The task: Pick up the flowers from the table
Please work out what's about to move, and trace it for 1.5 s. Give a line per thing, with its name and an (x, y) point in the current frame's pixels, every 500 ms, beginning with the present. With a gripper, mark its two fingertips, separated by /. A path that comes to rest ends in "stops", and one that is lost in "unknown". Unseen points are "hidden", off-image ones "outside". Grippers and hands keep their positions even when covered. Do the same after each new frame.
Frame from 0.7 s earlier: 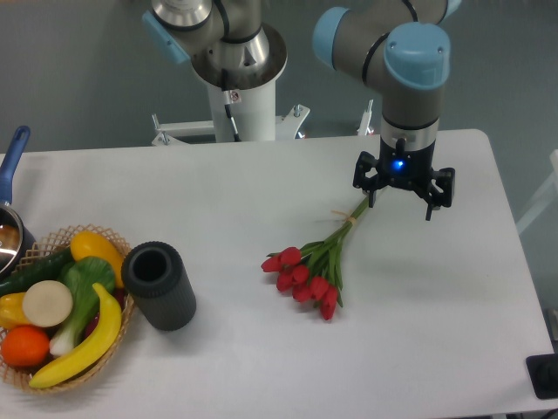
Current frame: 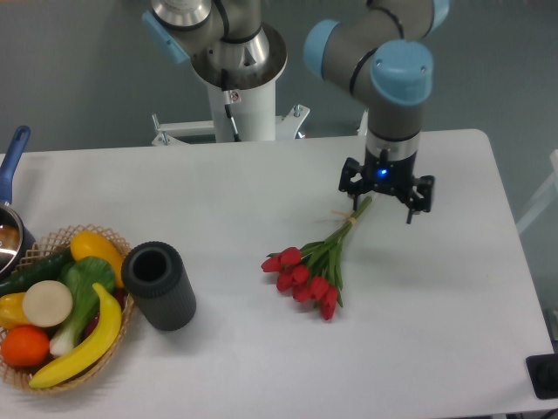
gripper: (410, 218)/(361, 205) (378, 233)/(334, 218) (357, 247)/(316, 230) (333, 247)/(333, 247)

